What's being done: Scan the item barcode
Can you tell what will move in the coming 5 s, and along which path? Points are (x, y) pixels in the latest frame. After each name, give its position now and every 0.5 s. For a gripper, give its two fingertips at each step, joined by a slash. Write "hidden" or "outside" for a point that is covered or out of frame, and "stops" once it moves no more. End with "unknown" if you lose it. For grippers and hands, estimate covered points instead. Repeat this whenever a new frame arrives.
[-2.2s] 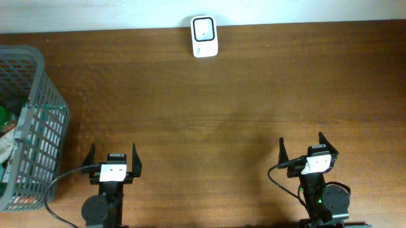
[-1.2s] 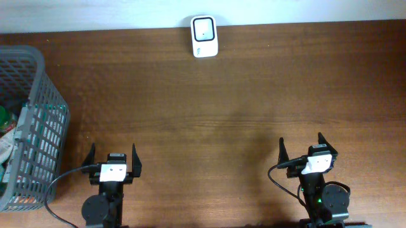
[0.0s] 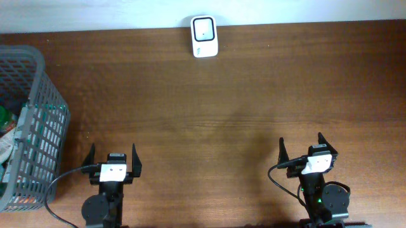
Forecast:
green-lidded jar: (5, 120) (5, 120) (5, 120) (5, 120) (5, 120) (5, 120) (5, 120) (5, 120) hidden (246, 122) (246, 122)
left gripper: (93, 143)/(134, 143) (94, 142)/(135, 142) (72, 112)/(130, 115) outside outside outside (0, 115)/(15, 120) (0, 115)/(14, 120) outside (197, 100)/(220, 106) (234, 113)/(259, 125)

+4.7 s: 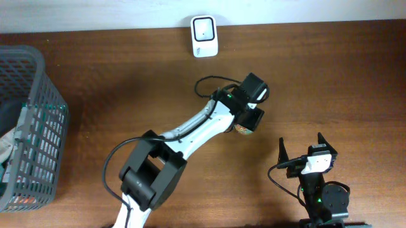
large green and white packet: (37, 143) (37, 143) (37, 143) (37, 143) (37, 143) (37, 143) (37, 143) (37, 143) (34, 86) (171, 96) (207, 124)
left gripper: (235, 115)/(256, 125) (233, 111)/(261, 125) (109, 74)/(137, 74) outside outside outside outside (11, 113)/(25, 114) outside (162, 77)/(171, 77) (197, 107)/(206, 108)

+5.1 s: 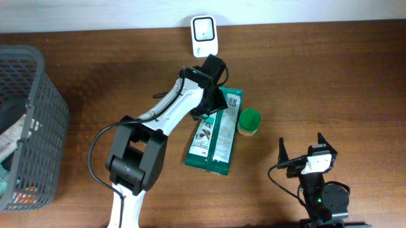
white tube with gold cap: (12, 137) (12, 137) (12, 137) (12, 137) (11, 131) (10, 129) hidden (167, 105) (183, 120) (183, 124) (183, 124)
left gripper: (204, 113)/(213, 114) outside outside (1, 122)/(25, 124) (6, 123)/(23, 128) (8, 124)/(20, 129) outside (160, 100)/(178, 103) (180, 108)/(203, 119) (164, 56)/(192, 63) outside

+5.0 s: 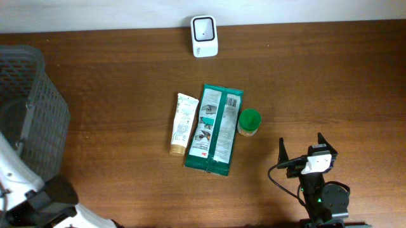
small teal pouch: hidden hidden hidden hidden (127, 98) (152, 122) (157, 127) stops
small orange pack: hidden hidden hidden hidden (35, 193) (35, 193) (35, 193) (35, 193) (35, 193) (35, 193) (29, 183)
left gripper: outside outside outside outside (119, 97)/(136, 98) (143, 117)/(163, 120) (112, 75)/(140, 77) outside outside outside outside

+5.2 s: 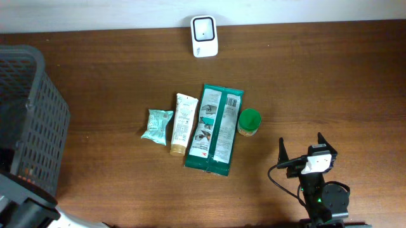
small orange pack: (25, 177) (49, 93) (118, 72) (188, 88) (158, 90) (164, 99) stops
left gripper: outside (47, 62)/(61, 51) (109, 71)/(123, 67) (182, 83)/(198, 88) (151, 82)/(169, 87) (149, 77)/(169, 85) (123, 47)/(123, 56) stops
right gripper: (281, 137)/(319, 132) (281, 137)/(319, 132) (281, 137)/(319, 132) (281, 137)/(319, 132) (281, 137)/(319, 132) (280, 138)/(318, 132) (275, 140)/(311, 132) (268, 119)/(280, 110) (248, 102)/(248, 94) (238, 108)/(254, 108) (244, 115)/(269, 121)

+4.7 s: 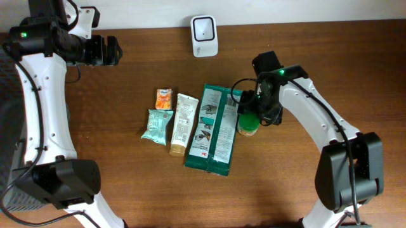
green-lidded jar: (249, 122) (255, 123) (262, 123) (268, 124) (268, 124) (268, 124) (268, 123) (249, 106) (217, 85) (214, 91) hidden
right gripper: (239, 114)/(266, 120) (247, 115)/(271, 122) (254, 116)/(275, 123) (260, 116)/(279, 124) (258, 113)/(284, 119) (257, 114)/(285, 118) (259, 117)/(281, 121) (247, 104)/(258, 99) (226, 89)/(222, 73) (219, 79)/(216, 65) (210, 39)/(214, 30)

